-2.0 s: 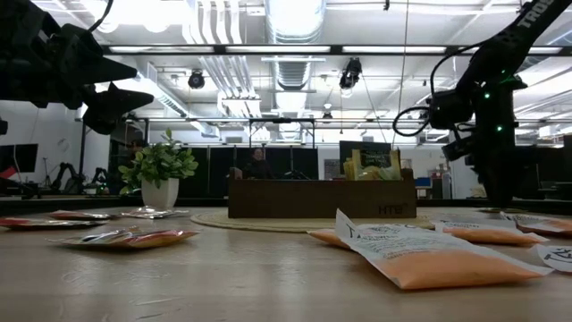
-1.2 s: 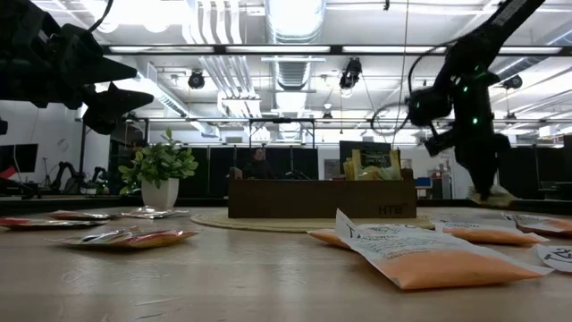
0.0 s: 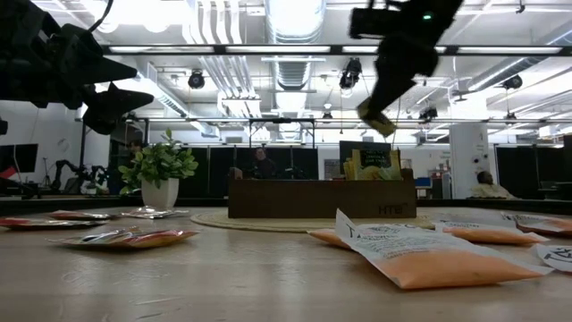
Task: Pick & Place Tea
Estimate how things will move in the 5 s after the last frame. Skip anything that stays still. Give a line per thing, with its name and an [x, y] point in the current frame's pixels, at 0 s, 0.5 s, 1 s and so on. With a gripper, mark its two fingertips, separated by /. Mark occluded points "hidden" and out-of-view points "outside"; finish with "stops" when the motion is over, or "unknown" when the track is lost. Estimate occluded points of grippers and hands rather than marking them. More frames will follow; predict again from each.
yellow tea packet: [376, 118] [370, 150] [378, 164] [382, 173] [380, 175] [383, 175] [386, 176] [388, 177] [389, 179] stops
wooden tea box: [323, 196] [323, 196] [333, 196] [339, 196] [339, 196] [339, 196] [339, 196] [341, 196] [343, 196] [345, 196] [340, 196]
round woven placemat: [324, 220] [324, 220] [330, 219] [333, 219] stops
robot's right gripper: [367, 119]/[367, 119] [361, 151]/[361, 151] [373, 168]/[373, 168] [380, 181]/[379, 178] [375, 172]/[374, 161] [382, 168]/[381, 159] [387, 148]/[385, 141] [389, 167]/[386, 158] [386, 178]/[388, 168] [394, 189]/[394, 180] [393, 202]/[395, 193]

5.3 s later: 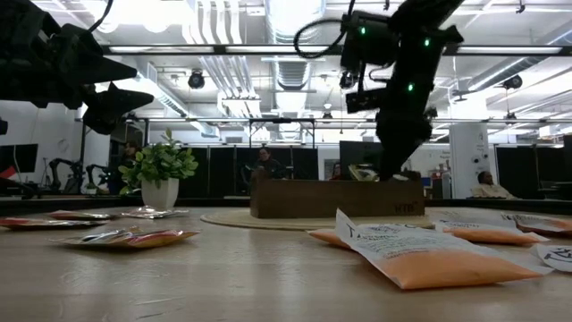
yellow tea packet: [382, 182] [383, 171] [383, 174] [381, 179] [380, 178] [379, 176] [380, 171] [381, 170] [384, 168] [388, 165] [389, 165]
robot's right gripper: [382, 182]/[382, 175] [382, 138]/[377, 136] [378, 155]/[372, 158] [379, 177]/[372, 182] [377, 179]/[374, 179] [375, 174]/[374, 175] [380, 169]/[372, 175] [383, 171]/[374, 178] [386, 181]/[378, 183] [390, 187]/[384, 186] [389, 185]/[389, 185]

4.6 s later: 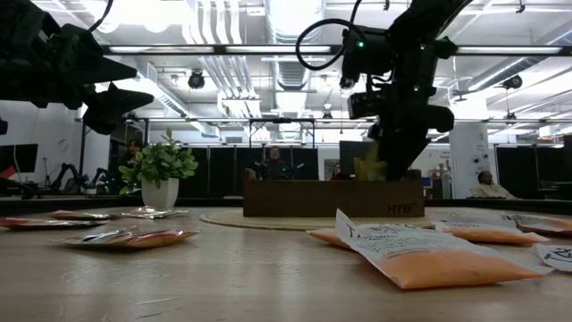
yellow tea packet: [389, 165] [389, 165] [387, 164] [386, 164] [386, 165] [385, 166] [385, 168] [385, 172] stops
robot's right gripper: [391, 188]/[387, 187] [388, 183]/[387, 183] [388, 181]/[384, 182] [387, 158]/[379, 163] [386, 131]/[394, 141] [386, 135]/[403, 143] [386, 151]/[402, 157] [381, 147]/[396, 153] [378, 161]/[392, 165] [370, 124]/[383, 132] [395, 70]/[397, 90]

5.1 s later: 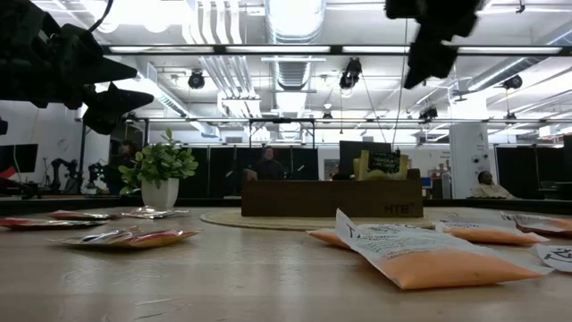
orange and white tea packet: [547, 225] [547, 225] [547, 225] [549, 227] [552, 228] [552, 228] [552, 228] [552, 228] [551, 224] [475, 189] [376, 148]
orange and white tea packet: [487, 233] [487, 233] [487, 233] [489, 233] [491, 233] [491, 233] [491, 233] [491, 233] [485, 233] [410, 220] [358, 219]
orange and white tea packet: [432, 256] [432, 256] [432, 256] [432, 256] [432, 256] [432, 256] [432, 256] [432, 256] [431, 256] [414, 256] [403, 256]
orange and white tea packet: [362, 237] [362, 237] [362, 237] [361, 237] [360, 237] [360, 237] [360, 237] [360, 237] [358, 238] [327, 240] [307, 241]
robot's right gripper: [408, 63]/[404, 87] [525, 142]/[494, 160] [542, 202]/[503, 212] [540, 226]/[513, 231] [465, 160]/[465, 160] [483, 149]/[468, 162] [531, 185]/[501, 201] outside/[540, 227] outside/[567, 253] [515, 193]/[515, 194] [377, 123]/[377, 123]

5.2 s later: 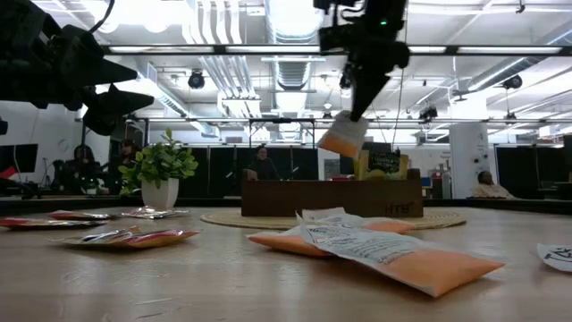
orange and white tea packet: [343, 135] [323, 141] [325, 158] [331, 168] [328, 183] stops
robot's right gripper: [356, 121]/[356, 121] [331, 126]/[331, 126] [329, 142]/[329, 142] [334, 151]/[334, 151] [331, 169]/[331, 169] [330, 174]/[329, 173] [327, 146]/[328, 144] [367, 74]/[352, 100] [432, 58]/[385, 101] [549, 139]/[457, 179] outside/[520, 278]

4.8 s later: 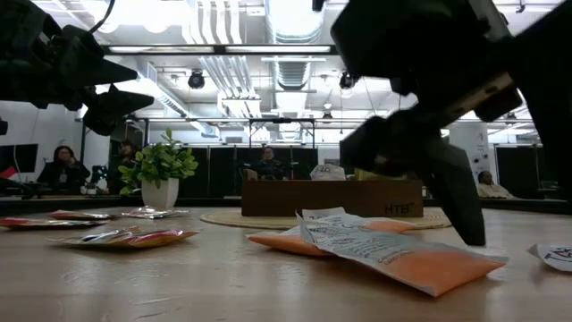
orange and white tea packet: [568, 260] [568, 260] [568, 260] [563, 263] [489, 218] [414, 173] [348, 137] [330, 157] [327, 173] [325, 186] [324, 191]
robot's right gripper: outside/[481, 243] outside/[548, 299] outside outside [472, 186]/[472, 186] [383, 123]/[383, 123] [335, 112]/[335, 112] [316, 129]/[316, 129] [310, 156]/[310, 156] [317, 153]/[318, 155] [329, 109]/[310, 123]

